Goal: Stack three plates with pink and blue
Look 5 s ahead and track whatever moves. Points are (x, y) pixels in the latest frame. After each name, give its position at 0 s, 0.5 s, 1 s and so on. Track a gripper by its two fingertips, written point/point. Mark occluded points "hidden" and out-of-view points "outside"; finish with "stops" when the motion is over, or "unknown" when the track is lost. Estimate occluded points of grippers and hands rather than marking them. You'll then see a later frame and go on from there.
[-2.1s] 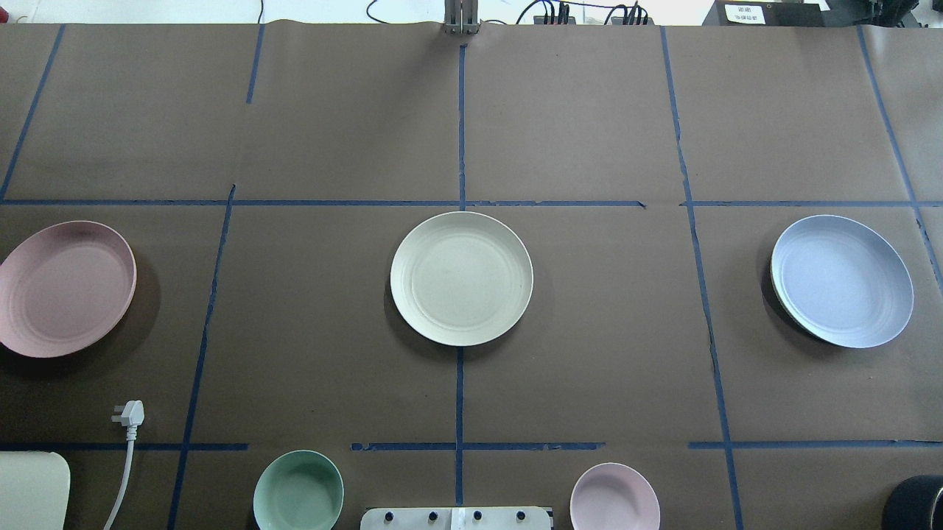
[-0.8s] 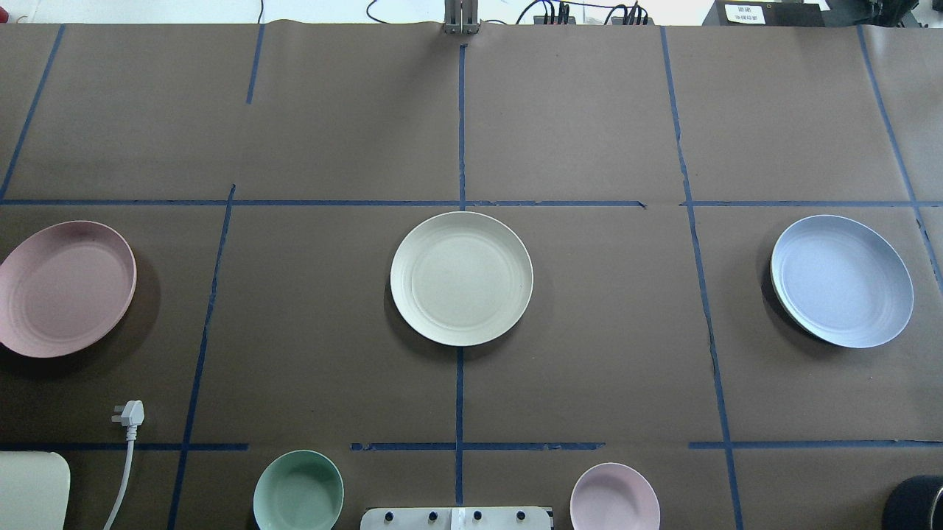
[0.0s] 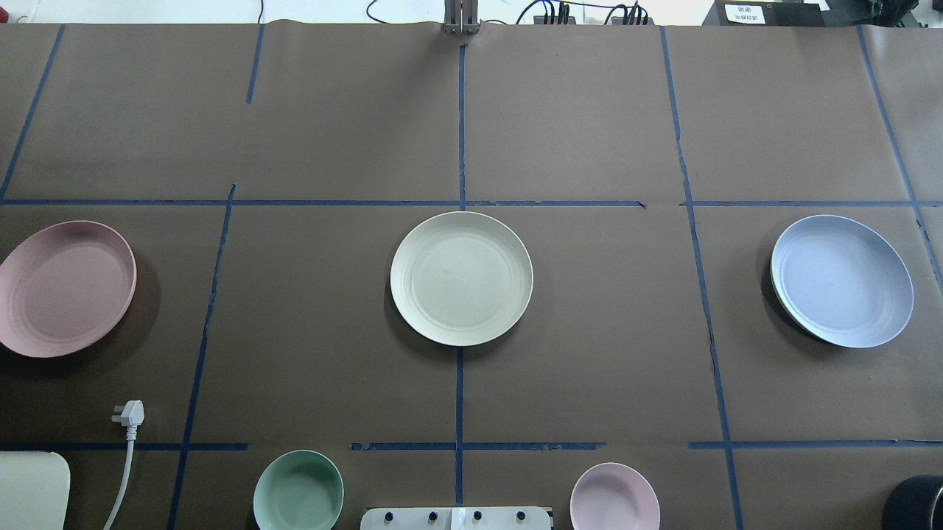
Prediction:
pink plate: (65, 289) (65, 289) (65, 289) (65, 286) (68, 275) (71, 264) (171, 251) (320, 236) (433, 247) (454, 263) (460, 272)
robot's left gripper: outside outside outside/(8, 281) outside/(17, 287) (1, 295)/(5, 294) outside (53, 208)/(56, 207) (248, 211)/(251, 210) (359, 274)/(362, 273) (388, 283)/(391, 281) (379, 286)/(400, 274)

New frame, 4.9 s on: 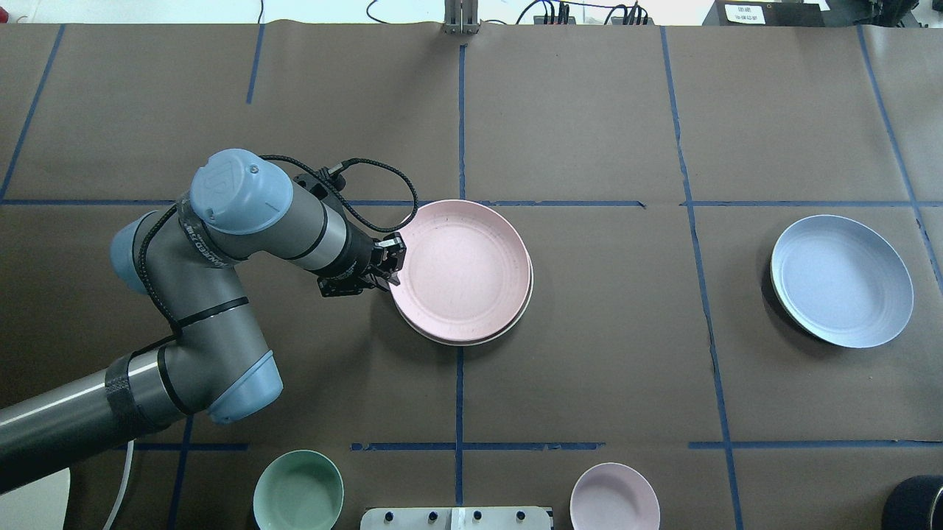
light blue plate: (841, 281) (841, 281) (841, 281) (841, 281) (843, 282) (843, 281) (839, 269) (816, 215) (700, 153) (551, 191) (475, 257)
robot's left gripper: (384, 284)/(395, 278) (360, 283)/(409, 254) (326, 256)/(377, 222) (302, 245)/(353, 210) (283, 241)/(334, 207) (250, 237)/(302, 204) (136, 240)/(193, 219) (23, 221)/(90, 218) outside outside outside
robot's right gripper: outside outside (910, 260)/outside (884, 280)/(932, 286) (884, 286)/(913, 289) (893, 286)/(897, 287) (907, 248)/(909, 249) (872, 181)/(874, 182) (759, 156)/(761, 157) (622, 192)/(625, 193) (547, 257)/(550, 257)

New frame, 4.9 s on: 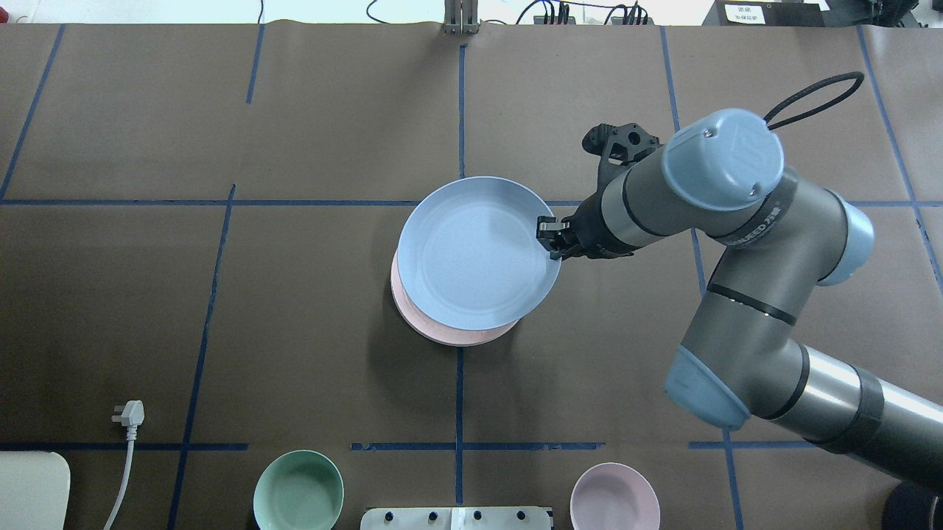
light blue plate: (479, 253) (466, 267) (464, 273) stops
robot's right gripper: (555, 250)/(558, 251) (532, 264)/(535, 264) (520, 266)/(549, 270) (574, 214)/(634, 225) (780, 176)/(839, 173) outside outside outside outside outside outside

